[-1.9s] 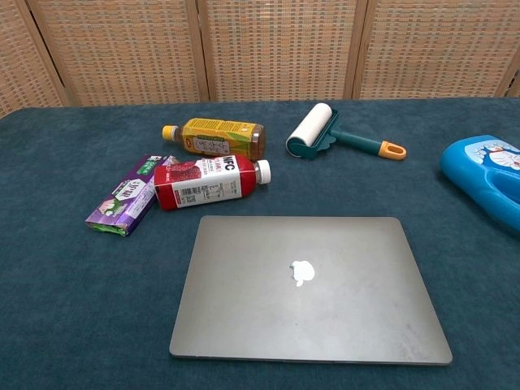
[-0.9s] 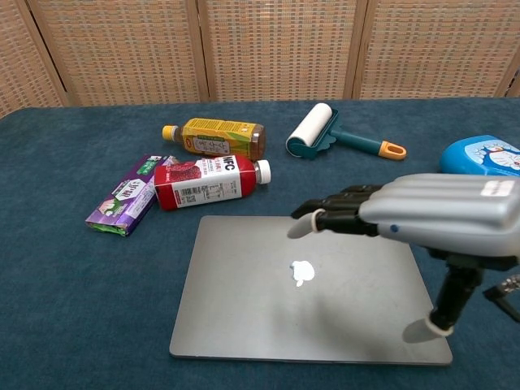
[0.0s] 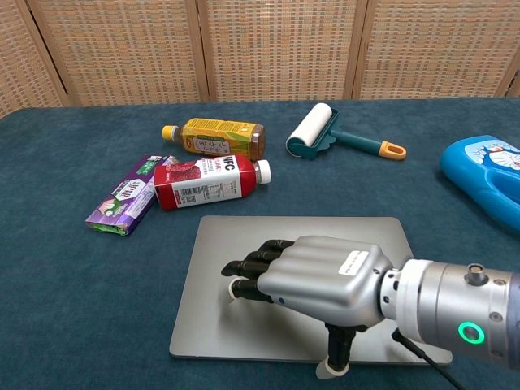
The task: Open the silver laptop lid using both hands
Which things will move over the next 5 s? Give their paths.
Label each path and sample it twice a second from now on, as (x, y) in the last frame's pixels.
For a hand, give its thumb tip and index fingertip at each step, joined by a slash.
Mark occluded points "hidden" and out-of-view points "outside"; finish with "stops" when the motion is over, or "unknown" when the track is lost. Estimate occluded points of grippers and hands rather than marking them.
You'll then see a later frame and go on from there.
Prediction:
silver laptop: (305, 286) (305, 286) (305, 283) (303, 272) (304, 226) (309, 216) (309, 210) (309, 206) (310, 199) (310, 196) (309, 194)
red juice bottle: (210, 181) (210, 181) (210, 181) (210, 181) (205, 165) (205, 164) (205, 164) (205, 165) stops
left robot hand: outside outside outside outside outside outside outside outside (65, 245)/(138, 154) (140, 227)/(207, 180) (197, 222)/(259, 202)
right robot hand: (318, 375)/(231, 298) (298, 379)/(217, 306) (284, 363)/(214, 305) (275, 336)/(210, 292) (293, 236)/(235, 186) (313, 200)/(271, 159) (320, 177)/(291, 152) (317, 156)/(294, 146) (318, 143)/(299, 137) (316, 139)/(297, 133) (313, 136)/(294, 129)

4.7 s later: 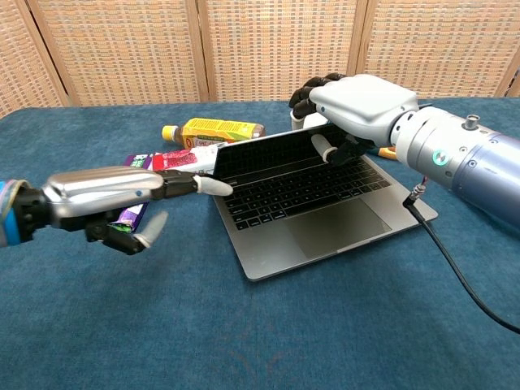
silver laptop: (310, 195) (309, 193) (310, 192) (311, 190) (310, 188) (305, 171) (304, 162) stops
left robot hand: (165, 214)/(231, 191) (218, 227)/(278, 209) (236, 243)/(293, 228) (248, 257)/(302, 245) (251, 258)/(305, 245) (253, 258)/(306, 245) (257, 256)/(310, 245) (259, 258)/(311, 246) (258, 257)/(311, 246) (254, 257)/(308, 245) (242, 245)/(300, 222)
right robot hand: (314, 137)/(296, 132) (312, 135)/(293, 128) (316, 131)/(297, 125) (318, 125)/(299, 119) (314, 128)/(292, 76) (306, 85)/(290, 56) (319, 61)/(309, 35) (347, 53)/(340, 28) (351, 50)/(344, 23) (356, 49)/(352, 15) (412, 42)/(413, 5)

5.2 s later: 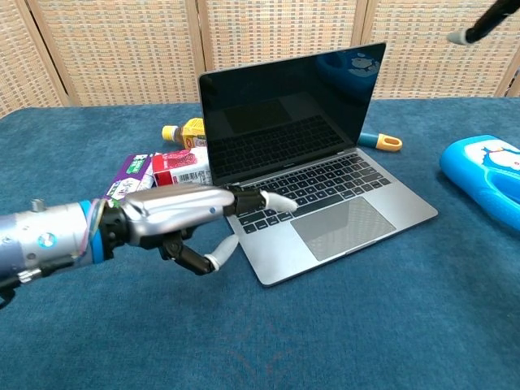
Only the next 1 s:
left robot hand: (236, 236)/(296, 206) (112, 252)/(183, 146) outside

